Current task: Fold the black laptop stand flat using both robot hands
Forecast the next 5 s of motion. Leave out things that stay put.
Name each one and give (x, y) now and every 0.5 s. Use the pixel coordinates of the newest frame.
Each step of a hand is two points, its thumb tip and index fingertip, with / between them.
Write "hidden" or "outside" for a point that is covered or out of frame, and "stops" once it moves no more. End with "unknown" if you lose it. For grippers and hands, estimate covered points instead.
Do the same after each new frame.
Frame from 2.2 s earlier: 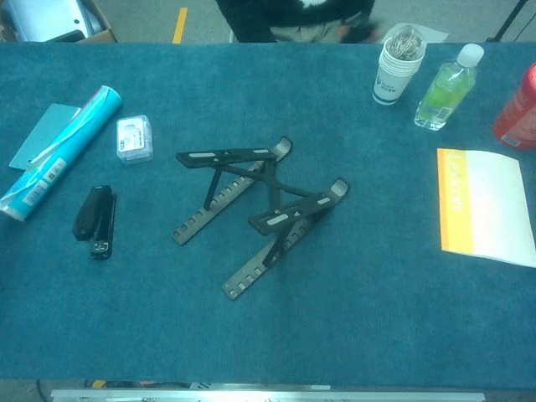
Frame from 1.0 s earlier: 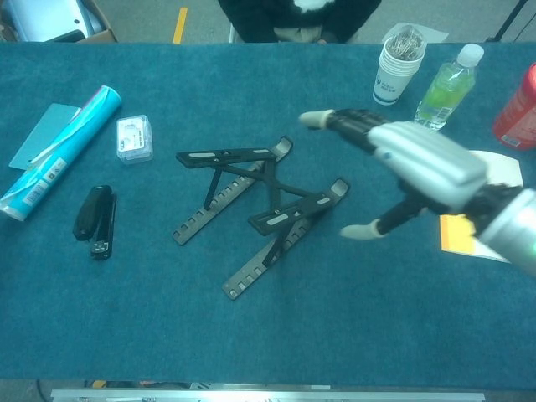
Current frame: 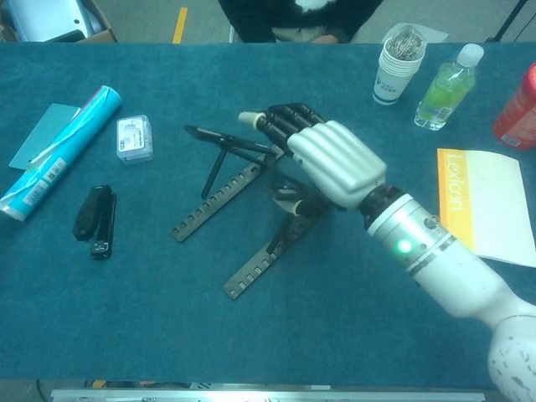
black laptop stand: (263, 201) (276, 181) (292, 172) (299, 172) stops
right robot hand: (276, 200)/(240, 117) (327, 157)/(306, 72) (358, 149)/(346, 62) (360, 144)/(348, 49) (328, 156)/(307, 48) (266, 182)/(236, 81) (206, 199)/(179, 117) (216, 190)/(197, 119) (237, 185)/(221, 117) (246, 198)/(225, 126) (289, 228)/(259, 156)

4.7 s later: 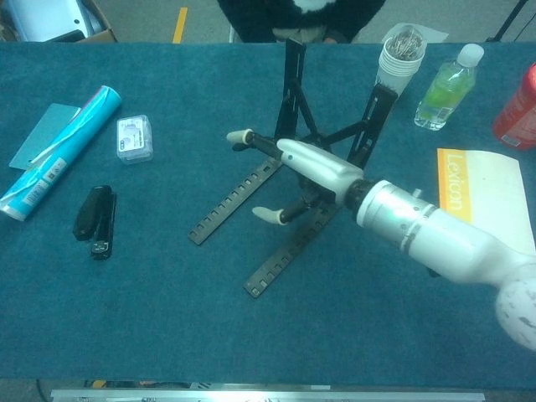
black laptop stand: (301, 170) (301, 170) (303, 170) (303, 170) (303, 170) (303, 170) (303, 170) (303, 170) (303, 170) (302, 171) (294, 182)
right robot hand: (254, 210)/(228, 137) (312, 240)/(280, 169) (333, 232)/(302, 163) (274, 229)/(245, 159) (248, 206)/(229, 142) (258, 196)/(241, 132) (249, 206)/(224, 135) (293, 151)/(262, 40) (379, 134)/(357, 20) (383, 177)/(362, 56) (369, 202)/(337, 80)

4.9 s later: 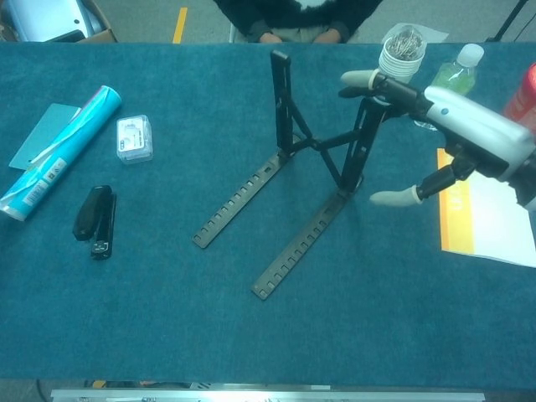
black laptop stand: (298, 175) (279, 210) (278, 211) (277, 212) (277, 212) (272, 209) (259, 202) (252, 199) stops
right robot hand: (371, 198)/(343, 78) (359, 219)/(317, 88) (370, 224)/(317, 124) (376, 227)/(316, 154) (360, 222)/(304, 156) (338, 213)/(283, 151) (317, 195)/(264, 132) (318, 189)/(265, 115) (331, 199)/(275, 126) (315, 212)/(255, 147) (302, 219)/(241, 160)
left robot hand: outside outside outside (8, 170)/(31, 79) (10, 180)/(35, 93) (13, 185)/(44, 102) (57, 190)/(100, 114) (122, 194)/(174, 129) (170, 196)/(222, 140) (185, 189)/(233, 138) (186, 188)/(231, 139)

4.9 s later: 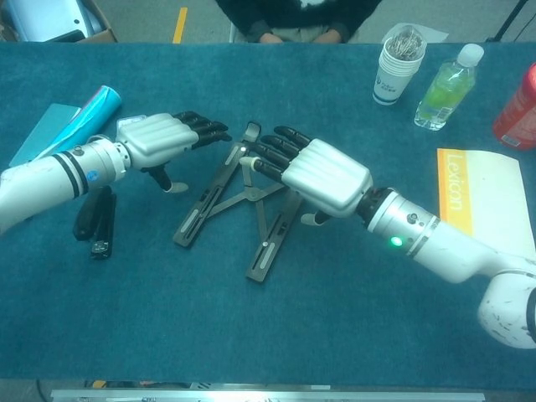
black laptop stand: (252, 199) (251, 198) (247, 197) (240, 201) (236, 205) stops
right robot hand: (302, 219)/(241, 161) (298, 216)/(237, 158) (291, 213)/(229, 155) (278, 210)/(216, 155) (270, 209)/(209, 154) (268, 207)/(205, 147) (289, 216)/(222, 150) (291, 231)/(219, 175) (278, 235)/(202, 196) (266, 234)/(192, 196) (257, 231)/(186, 190)
left robot hand: (186, 188)/(230, 138) (189, 193)/(233, 143) (192, 198)/(234, 148) (194, 205)/(229, 155) (196, 212)/(227, 161) (193, 208)/(226, 153) (162, 172)/(197, 106) (82, 141)/(95, 58) (33, 137)/(34, 47) (22, 135)/(19, 45) (21, 136)/(16, 45)

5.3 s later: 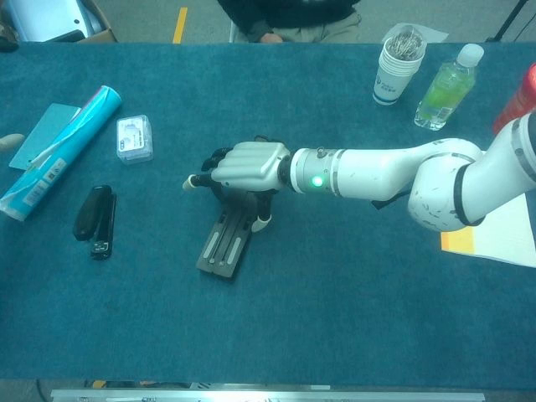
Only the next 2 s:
right robot hand: (254, 229)/(185, 187) (250, 229)/(183, 188) (284, 183)/(228, 121) (424, 144)/(402, 57) (523, 146)/(534, 63)
left robot hand: (23, 138)/(18, 46) (27, 139)/(23, 48) (10, 132)/(2, 42) outside outside

